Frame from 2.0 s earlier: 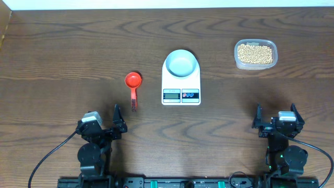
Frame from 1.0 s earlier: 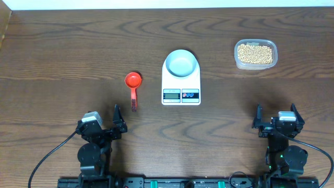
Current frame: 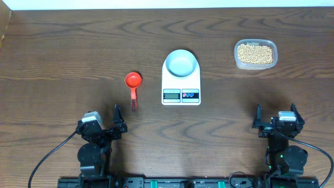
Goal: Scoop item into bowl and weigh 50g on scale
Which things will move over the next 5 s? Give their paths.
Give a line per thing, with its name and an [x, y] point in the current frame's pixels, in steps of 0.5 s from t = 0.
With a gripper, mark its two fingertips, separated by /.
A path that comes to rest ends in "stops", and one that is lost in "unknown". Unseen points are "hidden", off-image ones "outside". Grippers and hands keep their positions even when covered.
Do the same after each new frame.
robot's left gripper: [92, 112]/[117, 107] [92, 112]/[117, 107] [92, 112]/[117, 107] [92, 112]/[117, 107] [93, 112]/[118, 107] [93, 114]/[117, 108] [86, 97]/[113, 91] [85, 68]/[113, 65] [89, 57]/[116, 57] [105, 68]/[129, 69] [104, 72]/[128, 73]

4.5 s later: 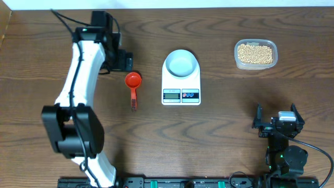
robot's left gripper: [105, 67]/[129, 68] [104, 72]/[128, 72] [107, 75]/[130, 76] [108, 82]/[131, 82] [110, 81]/[132, 82] [114, 79]/[136, 80] [114, 80]/[136, 81] stops

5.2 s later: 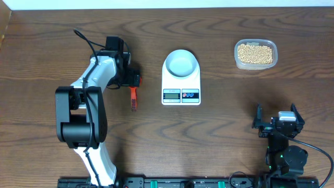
red measuring scoop: [133, 89] [133, 89] [133, 89] [133, 89] [132, 89] [131, 89] [131, 88] [129, 83] [127, 75] stops
robot's left gripper: [115, 82]/[136, 83] [118, 82]/[134, 83] [121, 82]/[130, 82] [123, 82]/[128, 82] [125, 82]/[126, 82] [125, 82]/[126, 82] [125, 82]/[126, 82] [122, 75]/[123, 75] [117, 66]/[118, 66] [115, 75]/[116, 75] [115, 76]/[116, 75]

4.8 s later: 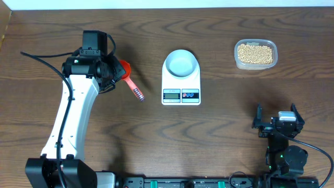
red measuring scoop: [128, 77] [128, 76] [128, 78] [128, 79] [129, 79] [130, 78] [137, 76] [146, 75] [162, 77] [172, 77] [174, 77]
robot's left gripper: [115, 75]/[116, 75] [115, 80]/[116, 79] [115, 82]/[116, 82] [115, 83]/[116, 82] [117, 84]/[117, 83] [117, 84]/[118, 83] [127, 84]/[127, 83] [135, 84]/[135, 83] [154, 84]/[154, 83] [162, 84]/[162, 83] [164, 84]/[165, 83]
robot's right gripper: [259, 104]/[290, 105] [259, 104]/[290, 105] [260, 104]/[292, 105] [261, 103]/[293, 103] [257, 100]/[287, 99] [248, 79]/[274, 75] [229, 61]/[237, 61] [189, 72]/[198, 76] [181, 74]/[192, 78] [182, 75]/[191, 79] [182, 77]/[189, 80]

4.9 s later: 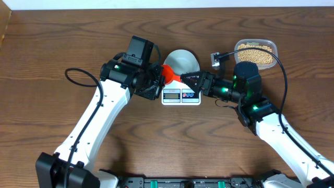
red measuring scoop: [174, 77] [174, 75] [178, 76] [178, 76] [178, 76] [178, 76] [178, 76] [178, 76] [179, 76] stops
robot's left gripper: [164, 84]/[165, 83] [165, 85]/[165, 84] [168, 86]/[168, 85] [168, 86]/[168, 85] [168, 86]/[168, 85] [168, 86]/[168, 85] [168, 86]/[168, 85] [168, 86]/[168, 85] [168, 88]/[168, 84] [164, 96]/[167, 72] [141, 85]/[150, 62]
robot's right gripper: [182, 77]/[189, 80] [182, 75]/[189, 77] [180, 75]/[186, 77] [182, 75]/[185, 76] [183, 75]/[185, 75] [184, 74]/[185, 75] [184, 74]/[186, 74] [185, 74]/[185, 74] [185, 74]/[185, 74] [186, 74]/[186, 74] [188, 75]/[188, 75]

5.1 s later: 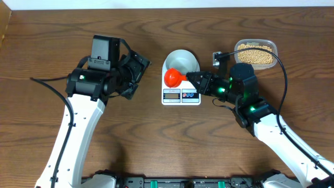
robot's left gripper: [138, 83]/[150, 62] [135, 81]/[153, 67] [131, 78]/[152, 69] [128, 76]/[146, 69] [154, 82]/[155, 82] [170, 89]/[171, 89] [165, 93]/[166, 93] [176, 93]/[177, 93] [178, 90]/[179, 90] stops
robot's right gripper: [188, 75]/[188, 75] [189, 77]/[189, 77] [203, 70]/[203, 70] [256, 75]/[256, 75] [272, 74]/[272, 74] [272, 73]/[272, 73] [271, 72]/[271, 72] [271, 72]/[271, 72] [271, 71]/[271, 71] [270, 70]/[270, 70] [269, 69]/[269, 69]

